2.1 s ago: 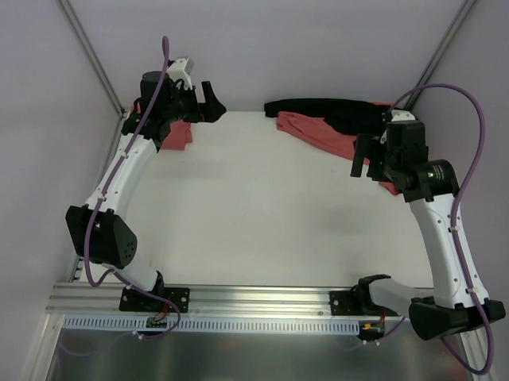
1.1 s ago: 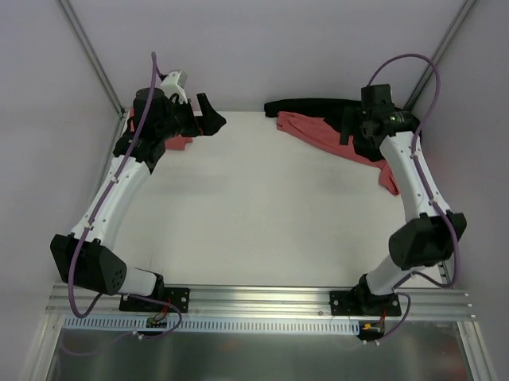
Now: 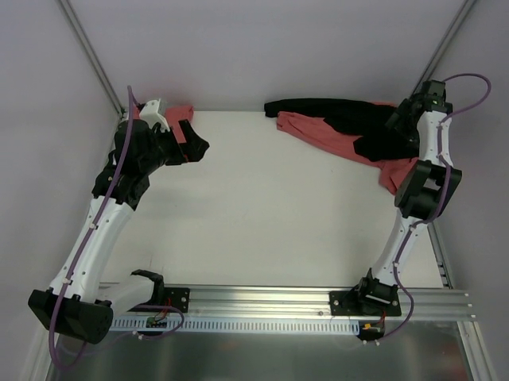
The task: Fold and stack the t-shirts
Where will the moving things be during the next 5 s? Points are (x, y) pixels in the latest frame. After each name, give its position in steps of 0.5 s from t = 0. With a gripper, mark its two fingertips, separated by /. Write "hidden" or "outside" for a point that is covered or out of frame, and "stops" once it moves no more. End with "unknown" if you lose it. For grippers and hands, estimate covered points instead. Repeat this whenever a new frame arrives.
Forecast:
black t-shirt with blue star: (356, 123) (356, 123) (356, 123) (356, 123) (356, 123) (356, 123) (356, 123) (356, 125) (356, 130) (355, 135) (344, 154)
robot's left gripper: (182, 146)/(207, 143) (182, 148)/(207, 144) (184, 149)/(209, 145) (185, 149)/(210, 145) (189, 149)/(214, 145) (189, 149)/(214, 145) (189, 147)/(215, 143) (190, 146)/(216, 142) (196, 146)/(220, 144) (199, 162)/(222, 163) (200, 170)/(223, 172)
robot's right gripper: (387, 131)/(406, 144) (373, 143)/(389, 156) (373, 144)/(389, 156) (377, 146)/(390, 155) (389, 150)/(389, 150) (383, 145)/(396, 154) (385, 150)/(390, 154) (387, 156)/(387, 156) (401, 126)/(401, 126) (412, 130)/(412, 130) (425, 157)/(425, 157)

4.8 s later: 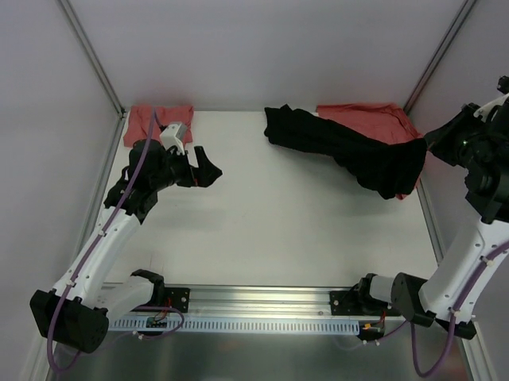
black t-shirt with blue star: (351, 148) (337, 161) (347, 157) (346, 195) (341, 211) stops
robot's left gripper: (198, 169)/(221, 170) (221, 178)/(240, 174) (257, 174)/(274, 169) (262, 169)/(278, 162) (262, 165)/(279, 158) (255, 155)/(272, 151) (244, 156)/(263, 154) (241, 158)/(262, 157) stops
robot's right gripper: (428, 135)/(428, 135) (407, 186)/(407, 186) (445, 161)/(445, 161) (435, 178)/(452, 189) (410, 165)/(441, 187) (345, 153)/(363, 170) (329, 141)/(344, 156) (330, 156)/(330, 156) (335, 159)/(335, 159) (333, 151)/(342, 158) (329, 154)/(337, 161)

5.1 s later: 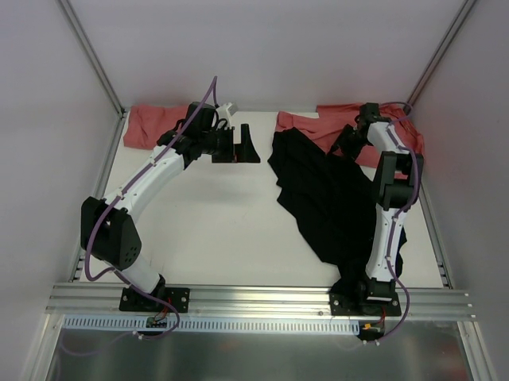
black t-shirt with blue star: (341, 211) (341, 211) (340, 210) (346, 207) (349, 205) (350, 206) (349, 207) (347, 215) (338, 228) (333, 232) (333, 227)
robot's left gripper: (238, 160)/(259, 159) (235, 159)/(256, 158) (235, 159)/(255, 158) (254, 131)/(271, 124) (286, 149)/(295, 136) (294, 153)/(303, 141) (290, 148)/(304, 140) (288, 149)/(302, 141) (261, 136)/(275, 128) (246, 168)/(263, 161) (220, 206)/(243, 210)
robot's right gripper: (328, 154)/(337, 161) (331, 158)/(331, 158) (353, 141)/(353, 141) (413, 121)/(413, 121) (417, 132)/(417, 132) (421, 135)/(421, 135) (403, 146)/(403, 146) (376, 170)/(376, 170) (393, 183)/(393, 183) (374, 204)/(374, 204) (373, 172)/(373, 172)

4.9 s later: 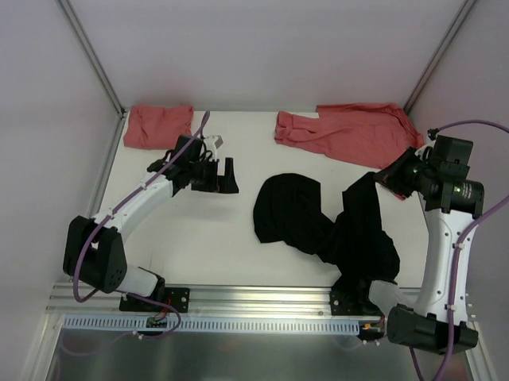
black t-shirt with blue star: (333, 228) (334, 226) (334, 226) (335, 227) (330, 204) (310, 184) (285, 178) (265, 199) (263, 196) (286, 151) (277, 165)
robot's left gripper: (216, 189)/(238, 190) (229, 227)/(251, 233) (252, 219)/(272, 222) (264, 229)/(264, 229) (220, 148)/(220, 148) (163, 124)/(163, 124) (102, 118)/(102, 118) (57, 157)/(57, 157) (161, 98)/(161, 98) (153, 70)/(153, 70) (82, 130)/(82, 130)
robot's right gripper: (373, 176)/(373, 176) (373, 171)/(373, 171) (373, 172)/(373, 172) (376, 174)/(376, 174) (390, 132)/(390, 132) (439, 98)/(439, 98) (471, 131)/(471, 131) (475, 158)/(475, 158) (416, 115)/(416, 115) (445, 78)/(445, 78) (502, 123)/(502, 123)

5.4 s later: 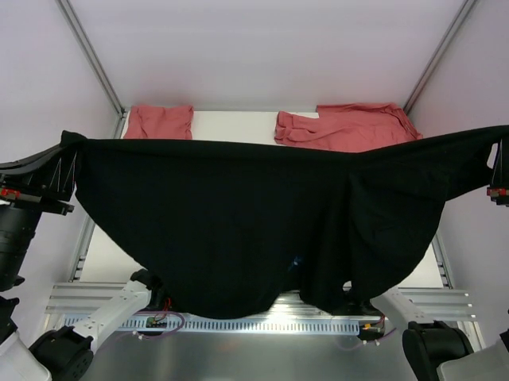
black t-shirt with blue star: (273, 218) (273, 210) (262, 173) (260, 143) (263, 123) (269, 171) (256, 191) (250, 176) (263, 180) (269, 185) (261, 193)
robot's left gripper: (80, 134)/(80, 134) (168, 120)/(168, 120) (180, 97)/(180, 97) (185, 126)/(185, 126) (139, 43)/(139, 43) (66, 84)/(66, 84) (100, 71)/(100, 71) (149, 37)/(149, 37) (114, 55)/(114, 55) (73, 114)/(73, 114) (124, 65)/(124, 65)
robot's right gripper: (506, 119)/(506, 119) (404, 99)/(404, 99) (368, 88)/(368, 88) (352, 106)/(352, 106) (430, 31)/(430, 31) outside (433, 63)/(433, 63) (405, 51)/(405, 51) (446, 69)/(446, 69) (504, 119)/(504, 119) (429, 52)/(429, 52)

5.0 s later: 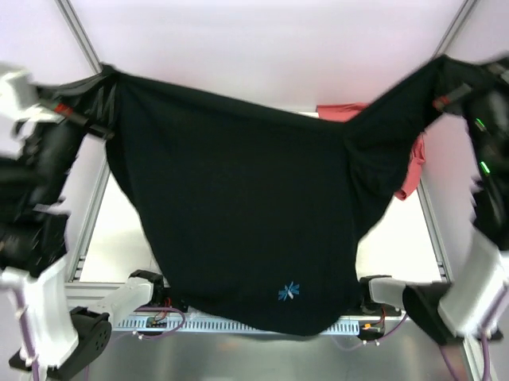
black t-shirt with blue star: (261, 193) (263, 196) (258, 182) (258, 189) (258, 189) (256, 193) (253, 197) (251, 201) (250, 209) stops
robot's left gripper: (118, 68)/(118, 68) (199, 100)/(199, 100) (190, 87)/(205, 88) (167, 113)/(194, 113) (174, 175)/(199, 170) (174, 196)/(199, 192) (171, 195)/(197, 195) (163, 223)/(189, 227) (168, 210)/(195, 213) (171, 161)/(191, 153) (183, 137)/(193, 136)
robot's right gripper: (437, 55)/(437, 55) (348, 93)/(348, 93) (334, 84)/(351, 97) (331, 101)/(353, 113) (267, 197)/(290, 203) (271, 185)/(295, 191) (276, 178)/(299, 185) (284, 163)/(306, 172) (289, 166)/(311, 174) (285, 125)/(306, 134) (310, 107)/(326, 123)

